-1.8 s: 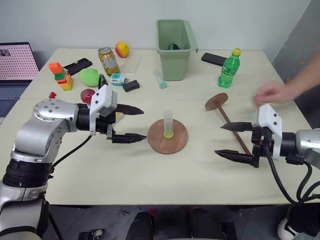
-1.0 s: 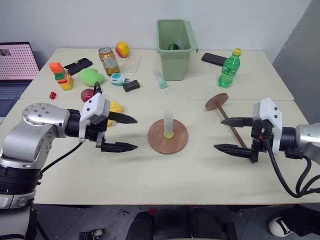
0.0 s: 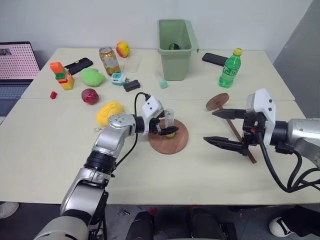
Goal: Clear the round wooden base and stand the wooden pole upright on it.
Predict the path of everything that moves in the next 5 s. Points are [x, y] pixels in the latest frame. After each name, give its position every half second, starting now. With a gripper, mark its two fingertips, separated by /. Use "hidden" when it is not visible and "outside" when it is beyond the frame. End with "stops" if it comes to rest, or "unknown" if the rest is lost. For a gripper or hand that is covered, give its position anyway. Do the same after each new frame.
clear plastic tube with yellow-green cap: [170, 124] [150, 106] [134, 91] [132, 92] [131, 92] [134, 92] [131, 92] [128, 93] stops
wooden pole with round top: [229, 122] [231, 122] [231, 122] [228, 121] [227, 121] [230, 121] [228, 119] [220, 104] [181, 67] [161, 83] [161, 85]
yellow plush toy: [110, 114] hidden hidden [104, 116] [103, 117] [105, 117] [102, 117] [100, 118] stops
left gripper: [170, 113]/[179, 128] [151, 99]/[159, 107] [133, 88]/[141, 91] [126, 92]/[140, 100] [114, 88]/[134, 96] [118, 91]/[135, 107] [135, 102]/[144, 125] [136, 103]/[145, 125] [137, 114]/[148, 134] [138, 126]/[150, 146] [140, 126]/[151, 146]
right gripper: [211, 113]/[203, 138] [206, 111]/[198, 136] [202, 109]/[194, 133] [201, 108]/[192, 131] [204, 107]/[194, 130] [228, 108]/[215, 125] [234, 115]/[223, 124] [221, 104]/[214, 108] [181, 71]/[174, 74] [163, 85]/[155, 86] [163, 87]/[156, 89]

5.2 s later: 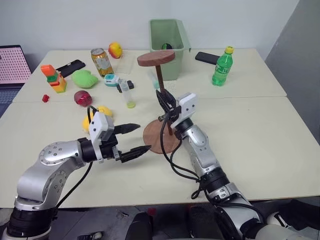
wooden pole with round top: [162, 86] [158, 86] [140, 66] [162, 86] [190, 116] [213, 140] [213, 140] [182, 64] [158, 92] [161, 94] [163, 97]
left gripper: [141, 126]/[151, 146] [140, 129]/[150, 149] [142, 121]/[151, 142] [143, 120]/[154, 140] [146, 124]/[156, 144] [149, 126]/[158, 146] [150, 130]/[158, 151] [141, 125]/[150, 145] [137, 129]/[146, 149] [136, 131]/[145, 151] [137, 132]/[146, 153]
right gripper: [163, 88]/[156, 89] [159, 88]/[153, 89] [142, 71]/[134, 73] [165, 90]/[156, 95] [192, 117]/[182, 125] [220, 137]/[206, 148] [216, 138]/[208, 144] [179, 71]/[170, 74] [154, 98]/[149, 103] [155, 100]/[151, 103] [158, 103]/[154, 106]

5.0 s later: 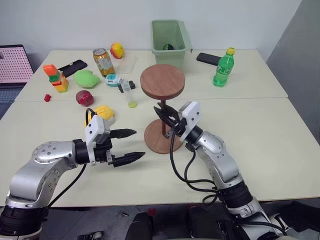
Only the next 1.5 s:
right gripper: [158, 103]/[154, 106] [155, 103]/[151, 106] [167, 121]/[158, 129] [173, 116]/[163, 128]

